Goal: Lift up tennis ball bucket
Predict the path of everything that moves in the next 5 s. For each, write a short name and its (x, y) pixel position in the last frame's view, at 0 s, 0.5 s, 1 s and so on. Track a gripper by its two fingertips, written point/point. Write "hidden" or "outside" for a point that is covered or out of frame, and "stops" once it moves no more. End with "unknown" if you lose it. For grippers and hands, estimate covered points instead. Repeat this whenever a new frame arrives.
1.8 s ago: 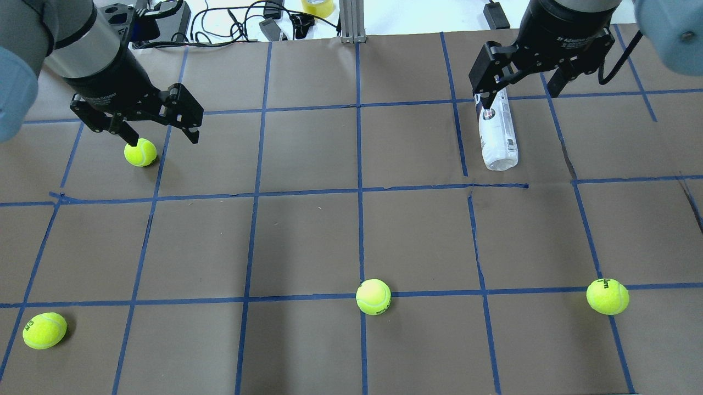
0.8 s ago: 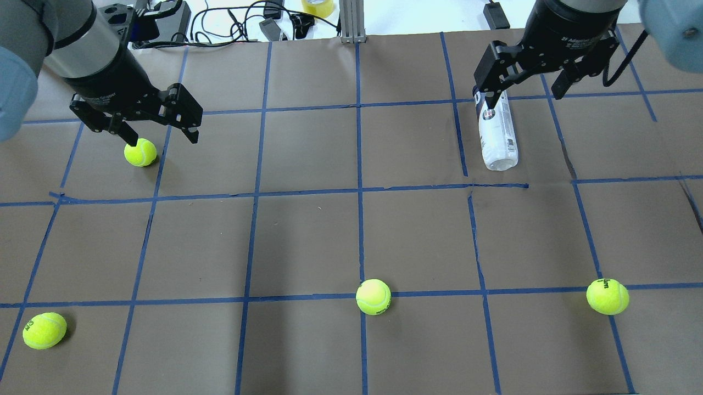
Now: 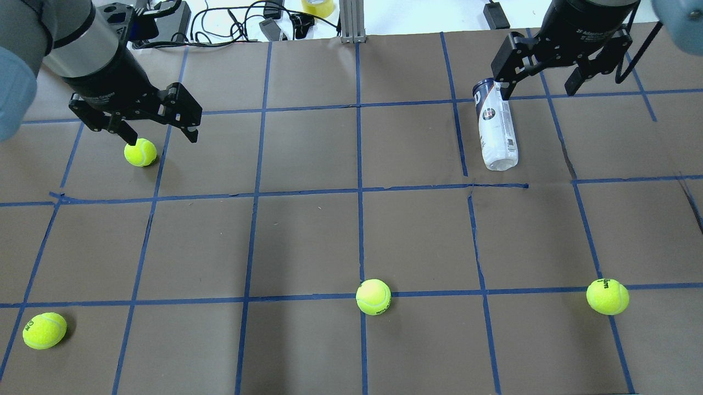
white and navy tennis ball can: (495, 125) (495, 125) (495, 125) (495, 125) (495, 125) (495, 125) (495, 125) (495, 124) (486, 120) (449, 113) (396, 131)
robot's right gripper: (505, 95)/(565, 91) (496, 91)/(545, 89) (489, 106)/(529, 106) (483, 115)/(520, 116) (478, 128)/(515, 128) (477, 133)/(512, 133) (478, 135)/(508, 135) (479, 134)/(508, 134) (475, 130)/(503, 129) (435, 125)/(463, 119) (380, 150)/(404, 134)

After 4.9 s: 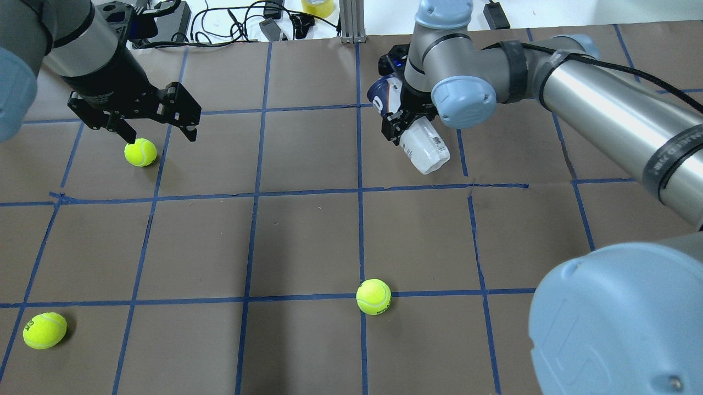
white and navy tennis ball can: (409, 125) (367, 143) (346, 153) (329, 162) (324, 169) (318, 176) stops
robot's left gripper: (136, 140)/(192, 137) (137, 140)/(192, 137) (134, 139)/(190, 136) (111, 134)/(167, 130) (100, 135)/(155, 131) (99, 136)/(154, 132) (100, 138)/(156, 134) (97, 138)/(153, 133) (98, 139)/(153, 135) (103, 141)/(157, 136) (131, 149)/(178, 141)
robot's right gripper: (396, 142)/(421, 129) (365, 161)/(382, 138) (348, 178)/(356, 149) (338, 179)/(339, 149) (331, 185)/(330, 154) (325, 187)/(324, 155) (320, 188)/(319, 157) (317, 189)/(317, 157) (319, 182)/(320, 146) (343, 151)/(351, 114) (395, 129)/(414, 93)

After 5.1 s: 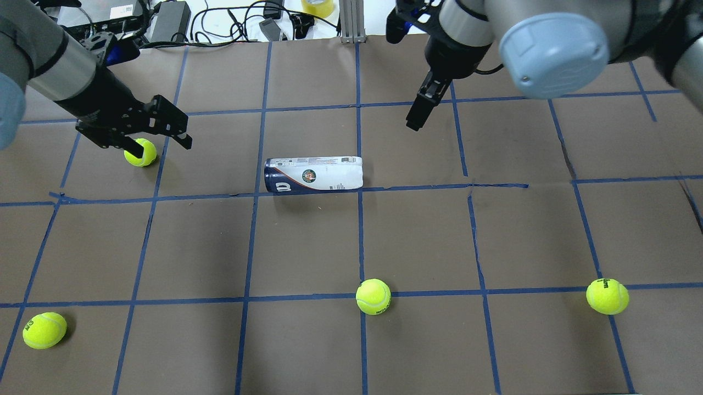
white and navy tennis ball can: (314, 174) (314, 174) (314, 174) (314, 174) (314, 174) (314, 174) (317, 170) (314, 159) (310, 142) (289, 124) (277, 119)
robot's left gripper: (146, 154)/(190, 145) (205, 162)/(238, 150) (232, 160)/(260, 150) (254, 168)/(278, 157) (270, 173)/(293, 162) (273, 179)/(295, 168) (282, 174)/(292, 168) (283, 153)/(287, 150) (294, 127)/(294, 127) (286, 105)/(286, 105) (278, 98)/(278, 98)
robot's right gripper: (414, 126)/(436, 90) (464, 123)/(499, 89) (481, 122)/(535, 99) (490, 118)/(554, 109) (497, 117)/(563, 114) (493, 108)/(558, 105) stops

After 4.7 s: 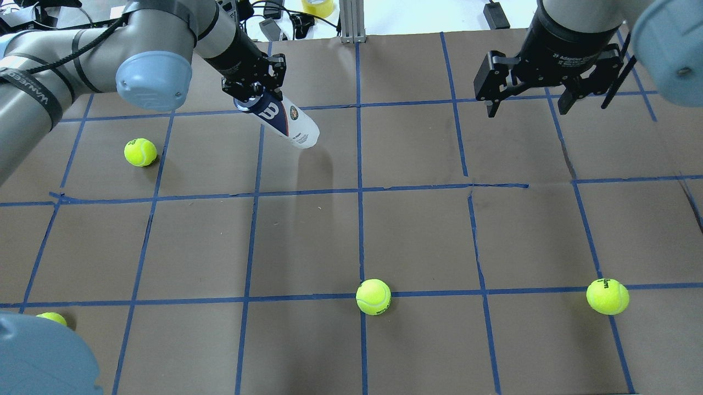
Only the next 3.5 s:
robot's left gripper: (279, 98)/(279, 98) (278, 102)/(278, 102) (283, 110)/(283, 110) (274, 115)/(298, 112) (262, 102)/(306, 97) (224, 83)/(275, 80) (144, 92)/(199, 92) (130, 118)/(186, 116)

